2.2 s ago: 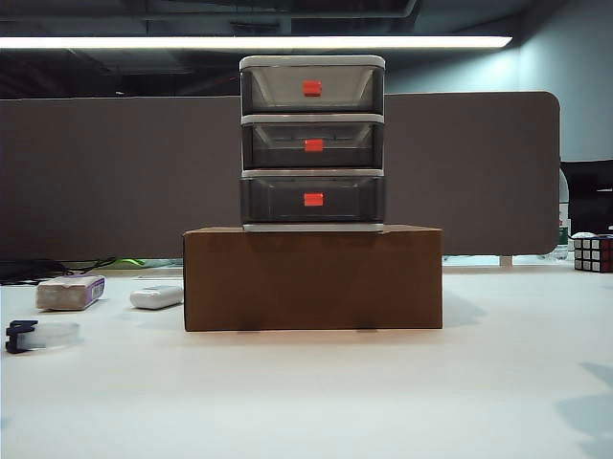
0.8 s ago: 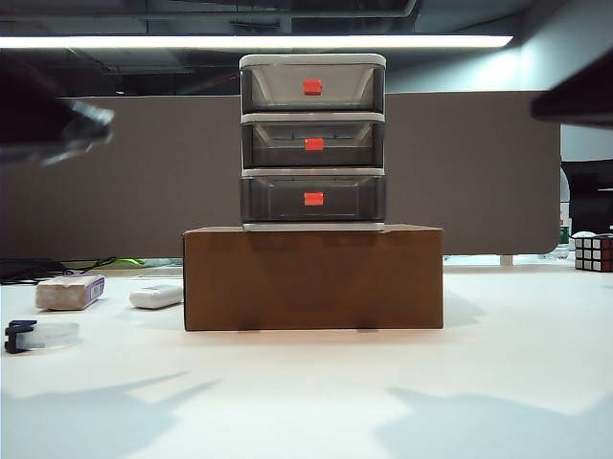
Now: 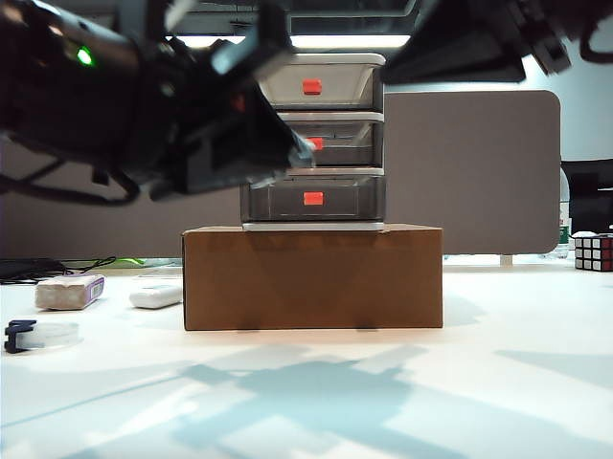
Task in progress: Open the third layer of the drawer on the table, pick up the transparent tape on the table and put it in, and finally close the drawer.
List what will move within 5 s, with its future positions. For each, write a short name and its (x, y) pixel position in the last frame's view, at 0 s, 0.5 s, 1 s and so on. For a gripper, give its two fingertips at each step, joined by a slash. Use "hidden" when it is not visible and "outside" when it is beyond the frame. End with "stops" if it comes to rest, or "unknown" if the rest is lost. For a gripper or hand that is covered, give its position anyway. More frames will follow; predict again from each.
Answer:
third translucent drawer with red handle: (313, 199) (313, 199) (313, 199) (313, 199) (313, 199) (315, 199) (320, 199) (324, 199) (324, 199) (327, 199) (332, 199)
white three-drawer cabinet: (312, 143) (312, 143) (312, 143) (312, 143) (312, 143) (314, 143) (319, 143) (323, 143) (323, 143) (325, 143) (330, 143)
robot's left gripper: (282, 167)/(309, 157) (293, 193)/(323, 187) (297, 203)/(330, 197) (291, 199)/(334, 193) (299, 200)/(341, 195) (313, 205)/(326, 203) (317, 205)/(323, 204) (323, 226)/(330, 225) (313, 205)/(334, 201) (322, 201)/(352, 195) (325, 210)/(354, 206)
robot's right gripper: (385, 72)/(385, 72) (400, 60)/(400, 60) (394, 55)/(394, 55) (392, 62)/(392, 62) (392, 62)/(392, 62) (392, 62)/(392, 62) (347, 114)/(347, 114) (342, 109)/(342, 109) (356, 94)/(356, 94) (388, 86)/(388, 86) (388, 86)/(388, 86)

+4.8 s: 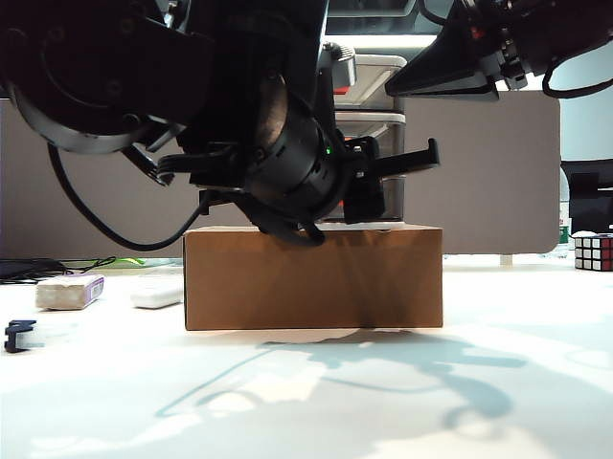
third translucent drawer with red handle: (333, 199) (331, 199) (332, 199) (338, 198) (343, 198) (343, 198) (343, 198) (343, 198) (342, 198) (345, 198) (358, 197)
robot's left gripper: (325, 209)/(356, 205) (322, 204)/(350, 199) (336, 208)/(345, 207) (346, 209)/(353, 208) (329, 222)/(337, 221) (316, 207)/(335, 203) (337, 202)/(373, 196) (327, 203)/(361, 197) (336, 201)/(368, 195) (349, 200)/(357, 199) (377, 196)/(384, 194)
robot's right gripper: (388, 86)/(388, 86) (387, 86)/(387, 86) (384, 84)/(384, 84) (374, 90)/(374, 90) (361, 84)/(361, 84) (361, 85)/(361, 85) (358, 89)/(358, 89) (354, 93)/(354, 93) stops

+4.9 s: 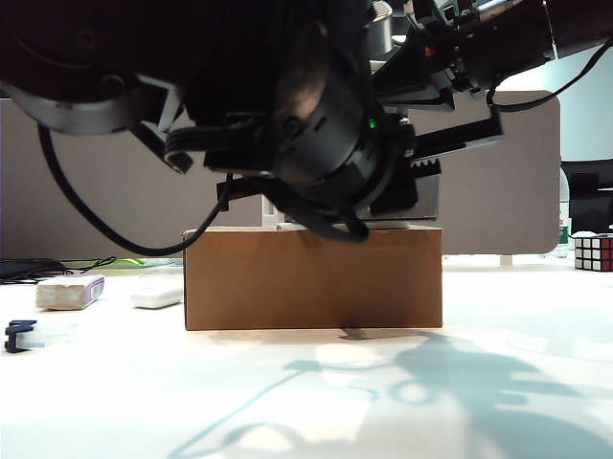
transparent tape with dark dispenser: (42, 336) (42, 336) (42, 336) (42, 336) (42, 336) (42, 336) (42, 336) hidden hidden (131, 129) (253, 135)
robot's left gripper: (376, 196)/(384, 195) (405, 194)/(414, 193) (257, 116)/(265, 116) (90, 213)/(97, 211) (19, 267)/(55, 284) outside/(28, 294) (9, 334)/(44, 347) (60, 335)/(94, 354) (62, 344)/(78, 352) (150, 127)/(165, 129) (344, 121)/(369, 125)
robot's right gripper: (354, 94)/(354, 94) (354, 94)/(354, 94) (355, 104)/(355, 104) (355, 100)/(355, 100) (354, 103)/(354, 103) (354, 109)/(354, 109) (355, 111)/(355, 111) (356, 113)/(356, 113) (356, 113)/(356, 113) (359, 93)/(359, 93) (362, 79)/(362, 79)

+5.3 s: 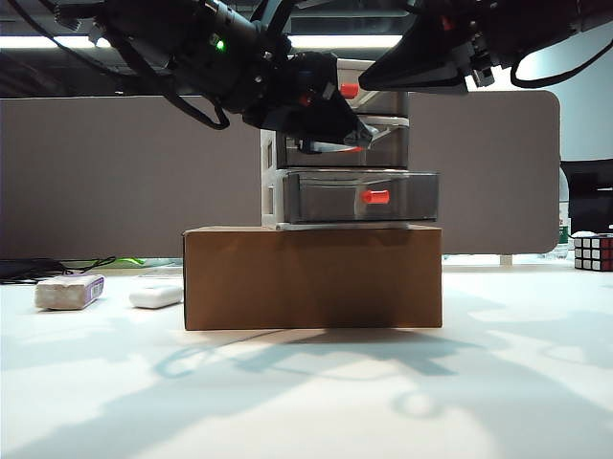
transparent tape with dark dispenser: (327, 143) (325, 151) (326, 179) (327, 209) (321, 209) (313, 209) stops
third translucent drawer with red handle: (358, 197) (358, 197) (358, 197) (357, 197) (350, 197) (336, 199) stops
robot's left gripper: (339, 133)/(365, 139) (335, 138)/(367, 147) (341, 142)/(381, 151) (353, 129)/(356, 127) (334, 202)/(338, 201) (315, 195)/(319, 196) (134, 37)/(138, 36) (11, 110)/(15, 108) (8, 174)/(13, 173) outside outside
robot's right gripper: (362, 79)/(362, 79) (361, 79)/(361, 79) (360, 79)/(360, 79) (361, 77)/(361, 77) (370, 56)/(370, 56) (380, 62)/(380, 62) outside outside outside outside outside

